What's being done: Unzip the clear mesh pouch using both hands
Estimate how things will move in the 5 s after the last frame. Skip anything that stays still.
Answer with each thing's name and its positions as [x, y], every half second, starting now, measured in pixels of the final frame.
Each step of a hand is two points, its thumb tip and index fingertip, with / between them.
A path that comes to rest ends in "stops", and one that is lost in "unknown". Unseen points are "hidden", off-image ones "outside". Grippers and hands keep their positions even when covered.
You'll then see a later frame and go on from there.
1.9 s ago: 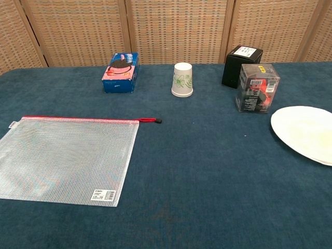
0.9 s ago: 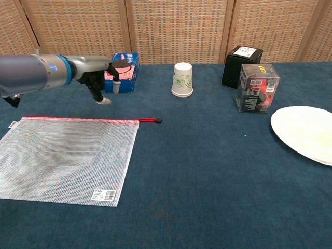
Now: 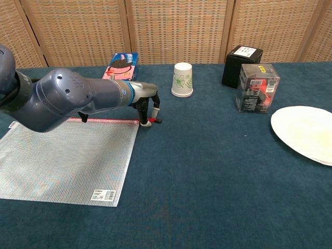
clear mesh pouch with red zipper: [61, 158] [61, 158] [61, 158] [62, 158] [69, 154] [89, 143] [110, 132] [117, 131] [121, 131] [128, 130] [130, 129]
left robot hand: [150, 125]/[154, 118] [152, 125]/[154, 119] [152, 124]/[151, 120] [151, 118]/[150, 114] [147, 94]/[144, 89] [149, 60]/[143, 54] [162, 40]/[155, 33] [169, 36]/[161, 29] [173, 36]/[165, 30] [180, 35]/[172, 28] [181, 32]/[173, 26]
right robot hand: outside outside outside outside outside outside [290, 90]/[266, 61] [222, 81]/[212, 69] [189, 78]/[187, 71] [172, 69]/[176, 65] [165, 67]/[171, 63]

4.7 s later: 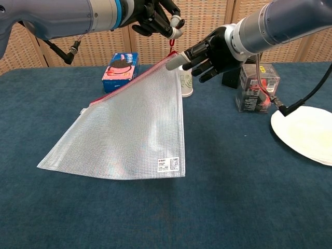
clear mesh pouch with red zipper: [130, 129] [131, 129] [131, 129] [134, 124] [136, 122] [140, 120] [148, 118] [156, 113] [154, 105] [157, 88] [159, 68]
left robot hand: [182, 34]/[173, 27] [181, 31]/[173, 25] [182, 29]/[173, 23] [179, 28]/[170, 21] [177, 27]/[168, 21] [170, 24]/[159, 19] [163, 23]/[150, 17] [158, 24]/[146, 19] [150, 27]/[138, 21] [133, 28]/[121, 22] [107, 24]/[95, 18]
right robot hand: [167, 66]/[173, 63] [162, 67]/[169, 63] [162, 64]/[167, 62] [167, 61]/[170, 59] [169, 58]/[172, 56] [169, 53]/[172, 51] [170, 47]/[172, 45] [171, 37]/[173, 35] [172, 28]/[175, 27] [179, 9]/[182, 8] [197, 1]/[200, 1]

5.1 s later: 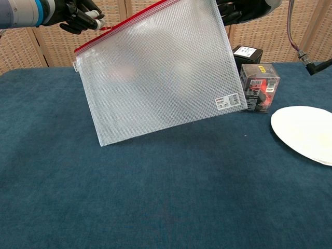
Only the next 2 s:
clear mesh pouch with red zipper: [159, 65] [171, 53] [177, 49] [200, 69] [196, 96]
left robot hand: [103, 23]/[91, 17] [80, 18]/[67, 12] [75, 17]/[62, 10] [87, 4]/[78, 0] [65, 0]/[49, 0]
right robot hand: [200, 0]/[202, 0] [220, 0]/[223, 0] [231, 0]/[234, 0] [236, 0]/[241, 0] [264, 12]/[270, 0]

